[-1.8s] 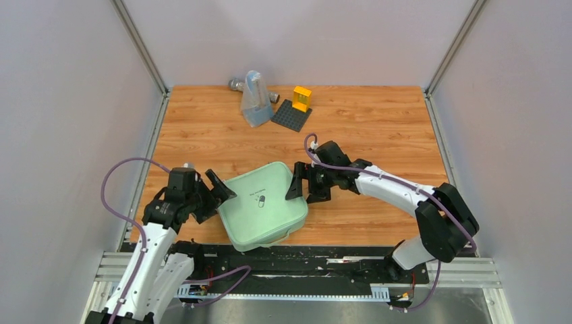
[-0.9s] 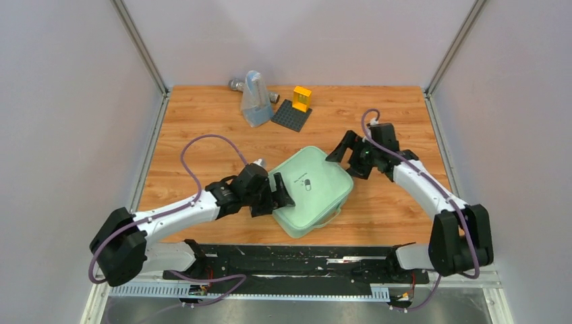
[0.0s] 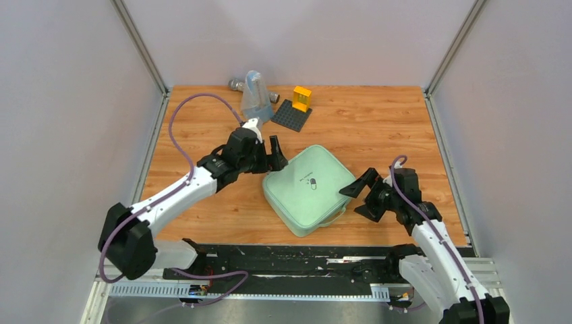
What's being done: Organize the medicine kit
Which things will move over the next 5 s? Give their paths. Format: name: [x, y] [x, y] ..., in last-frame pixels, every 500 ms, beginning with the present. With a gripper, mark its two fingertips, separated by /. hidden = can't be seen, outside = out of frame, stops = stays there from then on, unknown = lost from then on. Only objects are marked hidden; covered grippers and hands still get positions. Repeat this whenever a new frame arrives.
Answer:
mint green medicine kit case: [309, 190] [309, 188] [311, 188] [313, 188] [314, 189] [316, 189] [318, 189] stops
robot's left gripper: [265, 165]/[287, 163] [283, 163]/[302, 165] [277, 174]/[294, 175] [278, 196]/[294, 199] [285, 202]/[297, 209] [291, 211]/[299, 218] [296, 217]/[303, 225] [294, 212]/[303, 223] [297, 224]/[305, 234] [299, 226]/[303, 231] [300, 227]/[301, 229]
robot's right gripper: [340, 191]/[355, 209] [331, 180]/[344, 198] [328, 157]/[343, 173] [326, 148]/[341, 161] [329, 160]/[346, 172] [332, 163]/[349, 174] [332, 164]/[349, 176] [332, 168]/[350, 179] stops

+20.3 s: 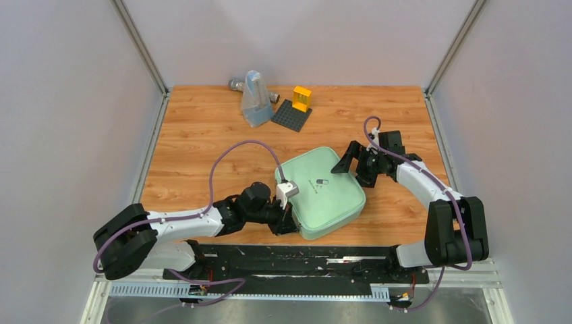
mint green medicine kit case: [321, 192] [321, 192] [321, 192] [320, 191] [319, 190] [318, 186] [315, 181] [311, 178] [310, 178] [303, 178] [296, 178]
robot's left gripper: [299, 229]/[299, 229] [298, 227]/[300, 229] [300, 230]/[300, 230] [298, 227]/[298, 227] [297, 228]/[297, 228] [291, 221]/[291, 221] [295, 224]/[295, 224] [298, 224]/[298, 224] [296, 221]/[296, 221] [296, 221]/[296, 221] [294, 216]/[294, 216]
robot's right gripper: [332, 171]/[350, 182] [332, 171]/[350, 182] [332, 171]/[350, 182] [338, 169]/[358, 181] [352, 175]/[355, 177] [323, 227]/[324, 227] [310, 219]/[311, 219] [311, 207]/[318, 206] [337, 172]/[355, 179] [330, 183]/[343, 188] [317, 200]/[328, 203]

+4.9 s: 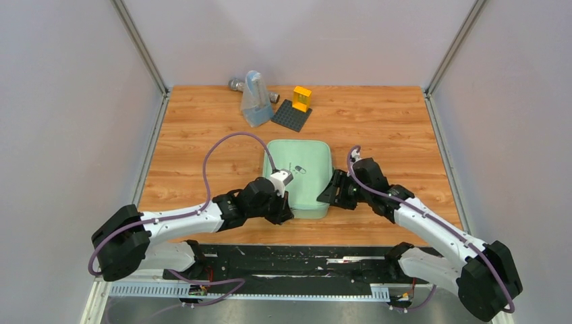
mint green medicine kit case: [298, 178] [291, 179] [290, 180] [289, 180] [287, 180] [286, 179] [286, 180] [290, 183] [292, 184] [300, 184] [299, 184]
robot's left gripper: [294, 216]/[294, 216] [298, 219]/[298, 219] [294, 219]/[294, 219] [294, 220]/[294, 220] [297, 223]/[297, 223] [294, 221]/[294, 221] [292, 221]/[292, 221] [298, 225]/[298, 225] [289, 225]/[289, 225] [272, 215]/[272, 215] [273, 216]/[273, 216]
robot's right gripper: [318, 199]/[329, 203] [306, 208]/[318, 210] [322, 185]/[336, 189] [305, 198]/[314, 200] [302, 200]/[313, 202] [322, 178]/[341, 184] [322, 185]/[330, 188] [321, 195]/[322, 196] [323, 203]/[324, 203] [319, 220]/[331, 221] [309, 224]/[310, 224]

